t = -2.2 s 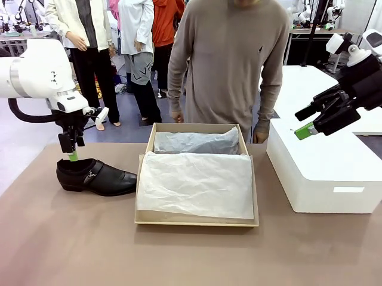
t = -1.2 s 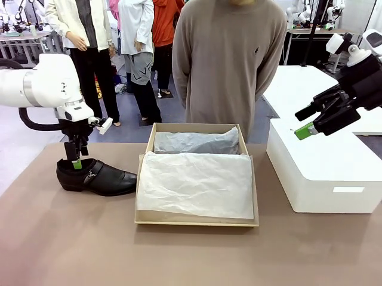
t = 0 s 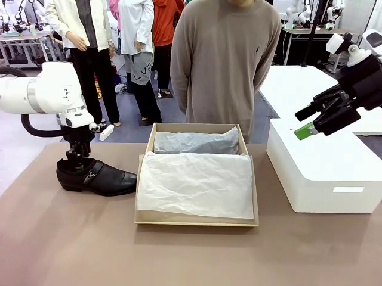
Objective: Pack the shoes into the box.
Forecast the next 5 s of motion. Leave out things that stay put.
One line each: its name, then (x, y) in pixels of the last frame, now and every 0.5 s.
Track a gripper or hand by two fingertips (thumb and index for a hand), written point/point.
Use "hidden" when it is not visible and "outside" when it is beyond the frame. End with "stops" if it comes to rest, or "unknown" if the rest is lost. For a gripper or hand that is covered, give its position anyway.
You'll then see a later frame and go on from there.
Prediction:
black leather shoe: (95, 178) (96, 177) (94, 170) (89, 153) (84, 135) (85, 132) (91, 131) (104, 124) (118, 117) (129, 113) (139, 109)
robot's left gripper: (81, 174)/(87, 166) (83, 171)/(84, 170) (83, 169)/(83, 169) (70, 148)/(71, 148) (67, 132)/(66, 132) (68, 134)/(67, 134) (73, 131)/(72, 131) (98, 119)/(97, 119) (110, 117)/(109, 117) (109, 119)/(108, 119) (124, 114)/(123, 114)

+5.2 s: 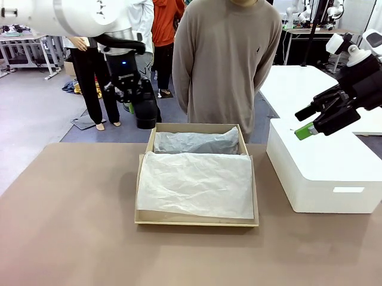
black leather shoe: (143, 107) (163, 110) (161, 110) (164, 111) (173, 111) (182, 112) (190, 113) (196, 119) (197, 131) (201, 136) (200, 137)
robot's left gripper: (135, 111)/(134, 112) (159, 112)/(158, 112) (158, 112)/(157, 112) (163, 113)/(162, 114) (187, 113)/(186, 114) (199, 118)/(199, 118) (200, 119)/(200, 120) (211, 124)/(211, 125) (213, 138)/(213, 138) (218, 139)/(218, 140) (218, 141)/(218, 142)

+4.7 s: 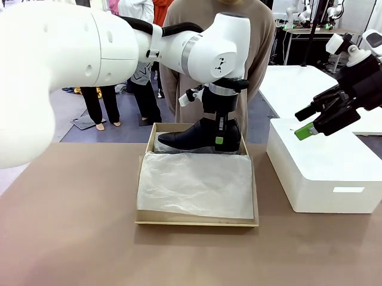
black leather shoe: (202, 136) (199, 137) (197, 141) (199, 144) (200, 149) (199, 155) stops
white tissue paper: (195, 185) (195, 185) (195, 185) (195, 185) (195, 182) (195, 177) stops
hand on the right: outside outside outside outside outside outside outside outside outside (248, 133)/(252, 138) (230, 135)/(236, 144)
robot's left gripper: (219, 141)/(219, 141) (217, 141)/(217, 142) (214, 145)/(214, 145) (216, 150)/(216, 151) (218, 150)/(218, 151) (220, 139)/(219, 147) (219, 118)/(218, 133) (221, 121)/(220, 136) (220, 121)/(219, 136) (206, 112)/(196, 125) (183, 96)/(159, 104)

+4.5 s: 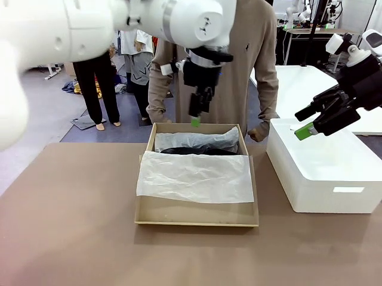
white tissue paper: (195, 177) (195, 177) (195, 177) (195, 176) (195, 176) (196, 175) (196, 170) (196, 147) (196, 137) (197, 144) (197, 144)
hand on the left: (171, 123)/(167, 129) (177, 128)/(172, 133) (179, 147)/(169, 153) (175, 149)/(169, 155) (170, 154)/(162, 157) (160, 157)/(152, 164) (154, 155)/(147, 164) (171, 133)/(163, 139) (183, 122)/(172, 128) (184, 128)/(170, 136) (192, 115)/(180, 119)
hand on the right: (248, 133)/(252, 138) (230, 135)/(236, 144) (211, 143)/(218, 154) (209, 146)/(215, 151) (209, 151)/(215, 156) (213, 152)/(220, 161) (217, 149)/(223, 160) (216, 131)/(222, 138) (215, 125)/(220, 128) (210, 128)/(215, 135) (220, 108)/(228, 117)
robot's left gripper: (206, 112)/(196, 125) (183, 96)/(159, 104) (170, 93)/(141, 100) (173, 94)/(144, 101) (171, 95)/(141, 100) (134, 94)/(105, 89) (105, 97)/(88, 92) (95, 102)/(91, 94) (95, 102)/(90, 95) (93, 102)/(90, 97) (90, 99)/(91, 98)

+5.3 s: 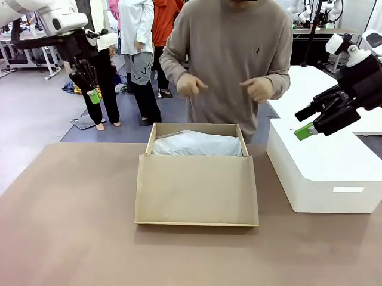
hand on the left: (207, 87)/(197, 93) (191, 107)/(185, 112) (178, 123)/(176, 128) outside outside outside outside outside outside outside outside
hand on the right: (240, 84)/(248, 92) (244, 114)/(250, 120) (240, 119)/(240, 124) (207, 20)/(186, 31) (197, 67)/(188, 75) (188, 113)/(190, 119) outside (190, 123)/(193, 128) (190, 123)/(193, 128) outside outside
robot's left gripper: (98, 102)/(98, 102) (100, 106)/(100, 106) (102, 108)/(102, 108) (112, 127)/(112, 127) (118, 146)/(118, 146) (119, 150)/(119, 150) (120, 150)/(120, 150) (128, 160)/(128, 160) (133, 170)/(133, 170) (135, 174)/(135, 174) (140, 175)/(140, 175)

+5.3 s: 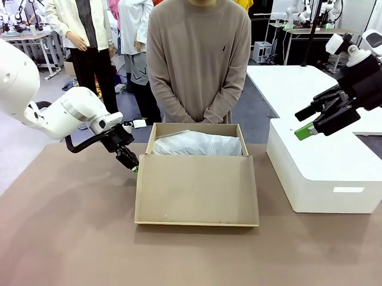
cardboard shoebox with hinged lid: (196, 176) (196, 176) (197, 176) (197, 175) (199, 167) (201, 157) (202, 148) (199, 131) (196, 149) stops
robot's left gripper: (142, 176)/(142, 176) (143, 180)/(143, 180) (144, 178)/(144, 178) (145, 176)/(145, 176) (146, 170)/(146, 170) (149, 158)/(149, 158) (153, 148)/(153, 148) (153, 141)/(153, 141) stops

